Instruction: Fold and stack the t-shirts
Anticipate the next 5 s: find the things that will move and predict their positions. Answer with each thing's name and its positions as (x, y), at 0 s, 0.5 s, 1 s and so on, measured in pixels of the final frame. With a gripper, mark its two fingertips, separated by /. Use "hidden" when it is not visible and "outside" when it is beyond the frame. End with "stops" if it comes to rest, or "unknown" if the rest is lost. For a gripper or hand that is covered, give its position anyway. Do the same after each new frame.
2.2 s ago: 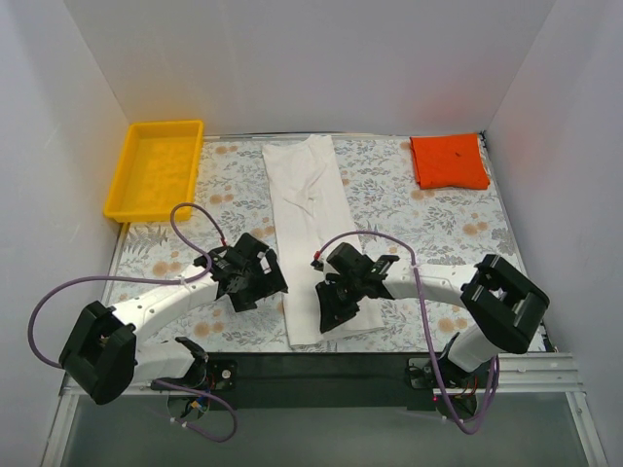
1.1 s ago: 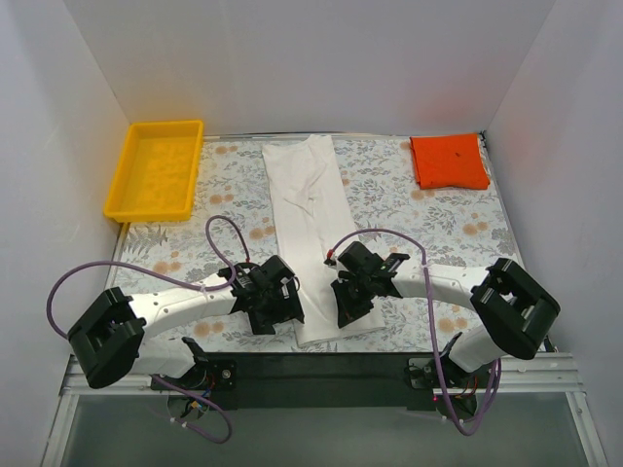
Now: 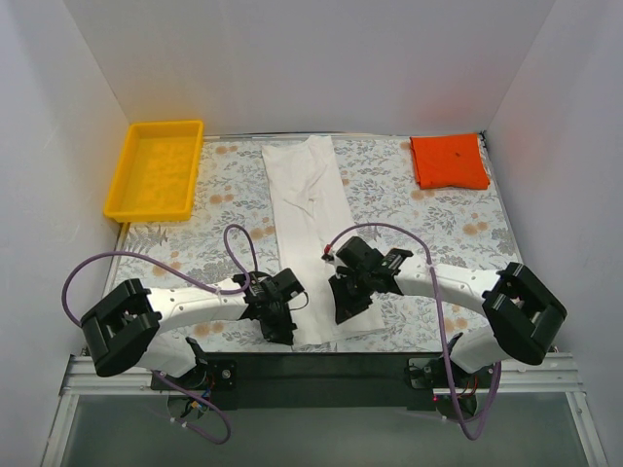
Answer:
white t-shirt with black print: (316, 241) (316, 243) (315, 244) (315, 244) (315, 244) (315, 244) (316, 248) (316, 248) (314, 233) (312, 222) (312, 221)
robot's left gripper: (289, 343)/(293, 342) (285, 345)/(289, 344) (272, 348)/(289, 342) (275, 339)/(300, 330) (274, 339)/(297, 331) (279, 343)/(297, 337) (289, 346)/(296, 344) (292, 365)/(296, 364) (295, 272)/(299, 271) (279, 239)/(283, 238) (280, 233)/(283, 233)
robot's right gripper: (335, 322)/(338, 321) (316, 306)/(319, 305) (330, 299)/(342, 293) (367, 321)/(382, 315) (369, 325)/(384, 320) (369, 330)/(382, 326) (371, 334)/(373, 333) (382, 352)/(383, 351) (358, 266)/(359, 266) (349, 231)/(350, 230) (352, 226)/(353, 225)

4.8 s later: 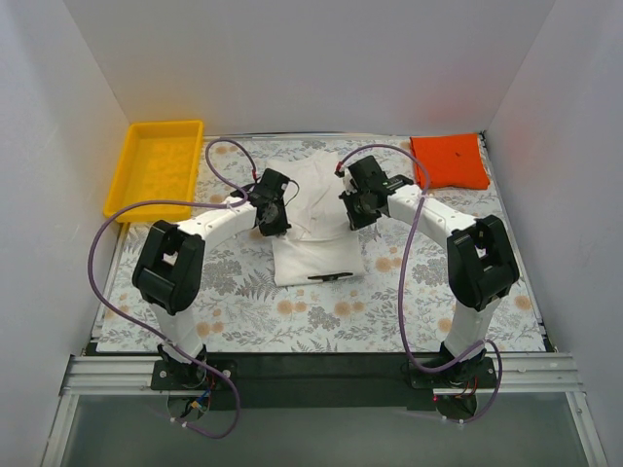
robot's left gripper: (280, 233)/(283, 232) (279, 236)/(284, 235) (277, 223)/(299, 218) (294, 269)/(301, 268) (296, 272)/(301, 271) (293, 234)/(299, 232) (292, 238)/(299, 236) (286, 233)/(293, 232) (275, 201)/(293, 198) (281, 211)/(290, 208) (271, 218)/(277, 214)
robot's right gripper: (352, 227)/(353, 227) (353, 230)/(354, 230) (340, 218)/(348, 216) (317, 243)/(324, 241) (324, 206)/(331, 205) (335, 208)/(344, 207) (347, 231)/(356, 229) (349, 235)/(358, 233) (347, 233)/(356, 232) (338, 207)/(345, 207) (345, 211)/(350, 213)

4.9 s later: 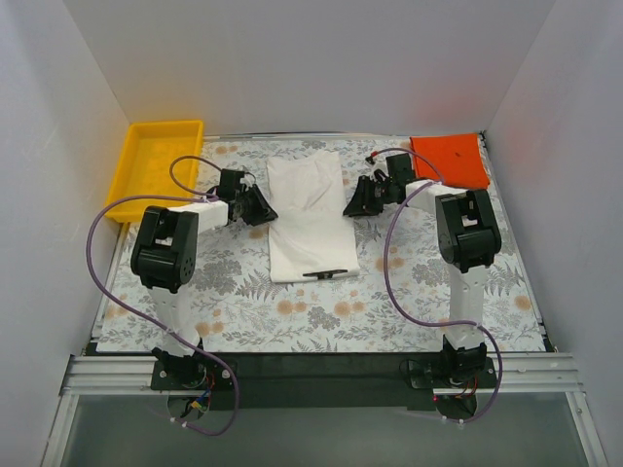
robot's left gripper: (272, 218)/(277, 215) (261, 222)/(276, 212) (282, 273)/(291, 267) (273, 286)/(277, 283) (278, 254)/(285, 250) (280, 276)/(285, 272) (269, 283)/(278, 277) (247, 281)/(275, 263) (256, 289)/(282, 277) (266, 284)/(284, 279) (272, 285)/(279, 283)
robot's right gripper: (344, 213)/(349, 214) (347, 213)/(353, 214) (322, 261)/(327, 261) (343, 266)/(348, 267) (329, 211)/(333, 212) (319, 216)/(323, 218) (334, 207)/(338, 209) (359, 204)/(370, 205) (380, 257)/(403, 256) (366, 270)/(388, 267) (349, 276)/(367, 273)

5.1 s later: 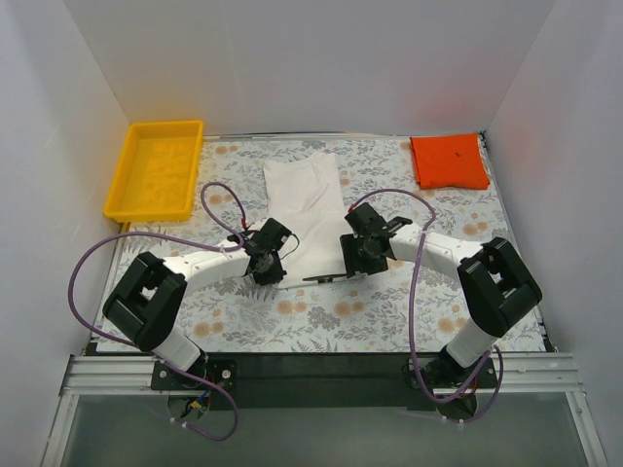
white t-shirt with black print: (310, 222) (310, 241) (311, 261) (311, 275) (308, 261) (305, 248) (300, 241) (297, 238) (295, 236) stops
robot's left gripper: (274, 284)/(279, 283) (277, 283)/(281, 282) (281, 284)/(285, 283) (280, 346)/(284, 346) (273, 302)/(277, 301) (267, 273)/(271, 271) (258, 249)/(261, 246) (250, 238)/(253, 236) (246, 236)/(249, 234) (244, 241)/(248, 239) (242, 230)/(247, 228)
robot's right gripper: (349, 275)/(366, 273) (347, 273)/(362, 271) (345, 276)/(346, 275) (372, 340)/(373, 340) (359, 266)/(360, 265) (341, 225)/(342, 225) (330, 203)/(331, 203) (319, 197)/(320, 196) (314, 200)/(315, 199) (309, 202)/(316, 197) (320, 205)/(330, 199)

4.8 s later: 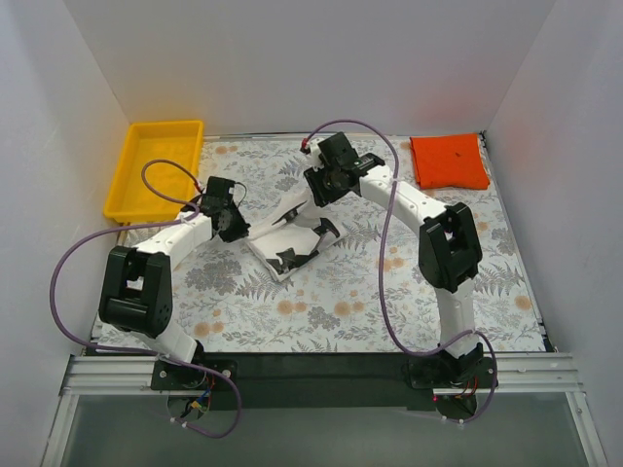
robot's left gripper: (243, 235)/(247, 232) (231, 231)/(253, 220) (258, 228)/(271, 222) (256, 212)/(269, 206) (267, 234)/(287, 225) (258, 243)/(278, 233) (253, 213)/(266, 205) (256, 214)/(265, 207) (251, 211)/(265, 201) (262, 257)/(265, 255) (246, 257)/(255, 252)
robot's right gripper: (316, 203)/(325, 198) (321, 217)/(333, 211) (313, 223)/(324, 217) (313, 233)/(323, 228) (316, 229)/(325, 225) (313, 254)/(321, 253) (279, 186)/(287, 186) (302, 196)/(309, 198) (307, 195)/(314, 197) (318, 230)/(323, 232) (286, 231)/(291, 231)

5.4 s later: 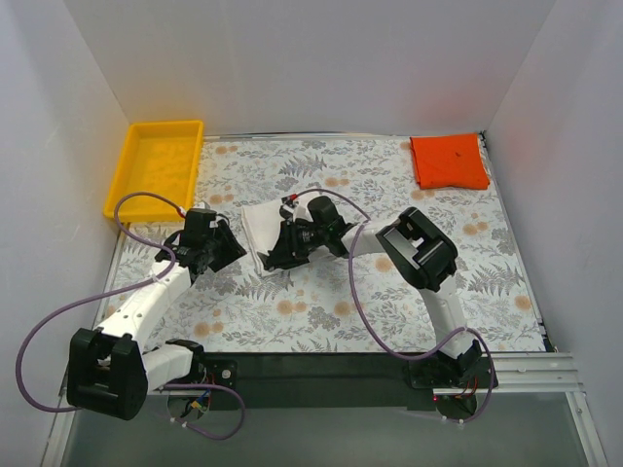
white t-shirt with black print: (290, 232) (290, 232) (290, 232) (290, 232) (290, 232) (290, 232) (290, 232) (291, 233) (292, 234) (313, 220) (344, 197)
robot's left gripper: (233, 259)/(245, 251) (231, 260)/(246, 252) (256, 249)/(274, 246) (303, 240)/(322, 248) (319, 247)/(334, 258) (326, 249)/(329, 251) (327, 245)/(330, 247) (326, 244)/(329, 246) (325, 248)/(329, 251) (302, 239)/(331, 244) (244, 257)/(275, 244)
robot's right gripper: (267, 261)/(272, 262) (283, 236)/(288, 237) (307, 231)/(314, 233) (382, 222)/(410, 228) (392, 246)/(420, 258) (380, 249)/(403, 264) (347, 236)/(363, 253) (318, 224)/(332, 240) (313, 237)/(316, 241) (326, 230)/(327, 230) (389, 178)/(391, 178)

